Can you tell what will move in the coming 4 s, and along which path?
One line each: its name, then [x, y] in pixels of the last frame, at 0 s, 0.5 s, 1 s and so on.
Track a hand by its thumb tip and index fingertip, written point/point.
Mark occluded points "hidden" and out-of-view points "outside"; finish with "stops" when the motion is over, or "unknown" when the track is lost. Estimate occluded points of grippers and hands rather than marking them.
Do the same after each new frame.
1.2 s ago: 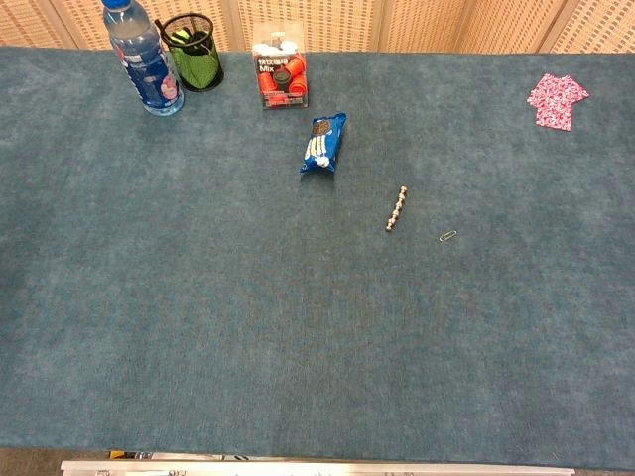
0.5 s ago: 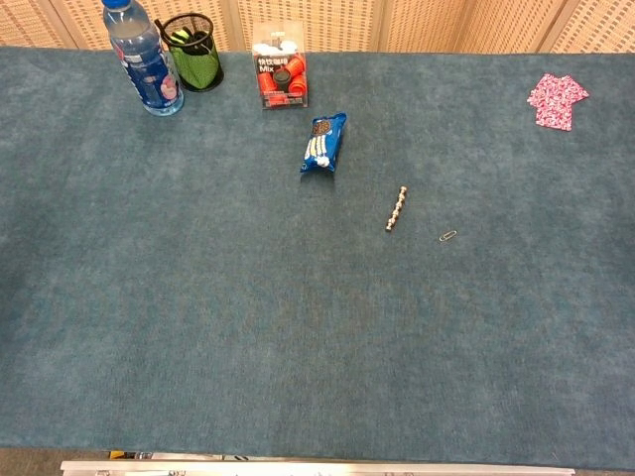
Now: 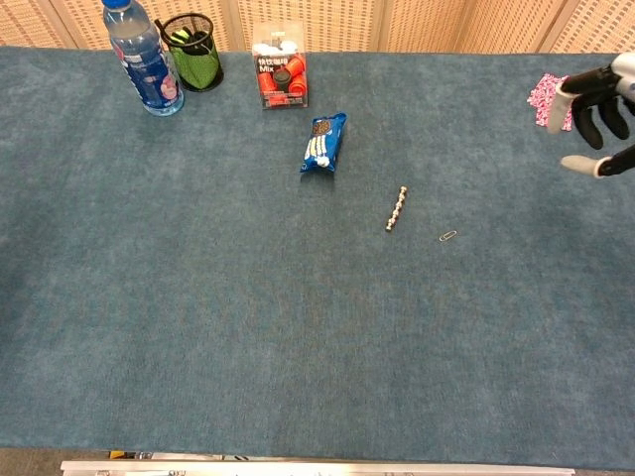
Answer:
silver beaded metal rod: [397, 208] [397, 208] [397, 208] [397, 208] [397, 208] [398, 209] [401, 208] [412, 203] [424, 199]
right robot hand: [564, 162]/[553, 130] [463, 185]/[449, 162] [420, 217]/[406, 202] [402, 226]/[389, 212] [395, 228]/[386, 216] [393, 230]/[385, 219] [393, 227]/[387, 217] [400, 222]/[396, 210] [412, 218]/[408, 206]

